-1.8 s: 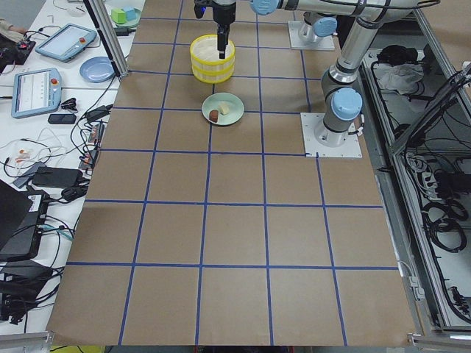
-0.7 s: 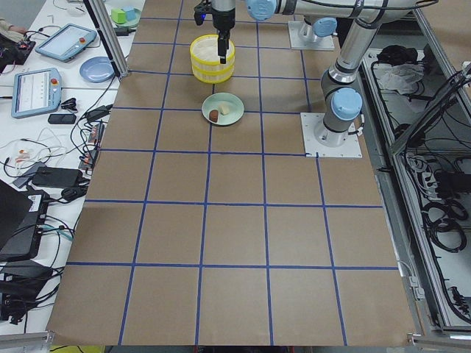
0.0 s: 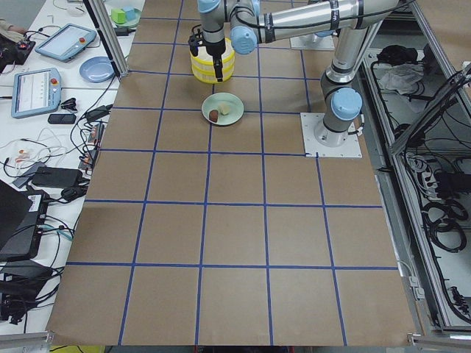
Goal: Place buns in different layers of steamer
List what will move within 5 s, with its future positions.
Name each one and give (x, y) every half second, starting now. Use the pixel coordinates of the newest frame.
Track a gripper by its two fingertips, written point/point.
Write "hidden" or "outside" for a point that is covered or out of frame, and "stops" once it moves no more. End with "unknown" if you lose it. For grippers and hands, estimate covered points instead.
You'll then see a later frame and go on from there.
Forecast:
white bun: (224, 108) (224, 109) (224, 110) (224, 110) (222, 108) (217, 99) (210, 83) (210, 72) (211, 61) (208, 56) (204, 53)
yellow steamer layer: (213, 53) (213, 53) (213, 53) (213, 53) (213, 53) (213, 53) hidden hidden hidden hidden (216, 18)
robot's left gripper: (221, 81)/(219, 66) (222, 97)/(218, 83) (224, 107)/(220, 94) (225, 110)/(221, 100) (223, 108)/(223, 106) (216, 99)/(216, 98) (209, 82)/(208, 81) (210, 70)/(209, 69) (211, 59)/(210, 58) (210, 53)/(210, 52) (212, 54)/(211, 53)
robot's right gripper: outside outside (223, 8)/outside (214, 33)/(216, 23) (211, 41)/(213, 31) (211, 41)/(212, 35) (212, 34)/(212, 33) (215, 17)/(215, 16) (216, 9)/(216, 9) stops

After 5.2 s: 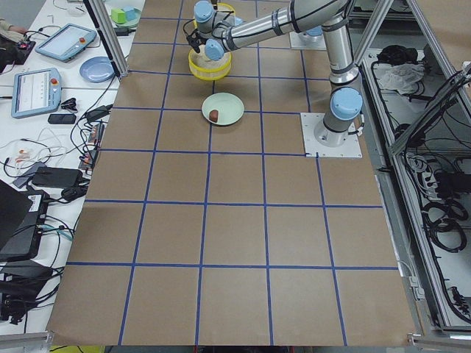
brown bun: (213, 115) (213, 115) (213, 115) (213, 115) (213, 115) (213, 115) (214, 116) (214, 116) (214, 115) (211, 102) (208, 88)
yellow steamer layer: (216, 18) hidden hidden (210, 50) stops
robot's left gripper: (214, 56)/(209, 50) (213, 54)/(204, 40) (207, 66)/(202, 52) (212, 86)/(212, 73) (219, 102)/(220, 89) (211, 111)/(214, 97) (208, 116)/(211, 102) (209, 120)/(214, 107) (211, 121)/(214, 113) (210, 118)/(211, 115) (207, 101)/(207, 99)
robot's right gripper: (217, 10)/(217, 9) (217, 10)/(217, 9) (216, 19)/(217, 18) (212, 33)/(212, 32) (212, 36)/(212, 35) (213, 36)/(213, 35) (214, 37)/(214, 36) (214, 26)/(216, 17) outside outside outside

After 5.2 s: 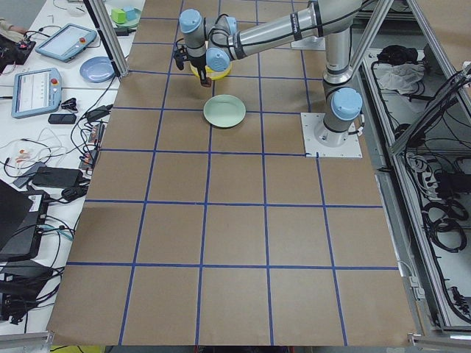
brown bun: (207, 82) hidden hidden (212, 55) stops
robot's left gripper: (205, 84)/(205, 82) (206, 54)/(205, 52) (212, 41)/(210, 40) (214, 43)/(209, 36) (211, 50)/(202, 34) (205, 69)/(204, 54) (218, 65)/(220, 52) (227, 52)/(229, 38) stops

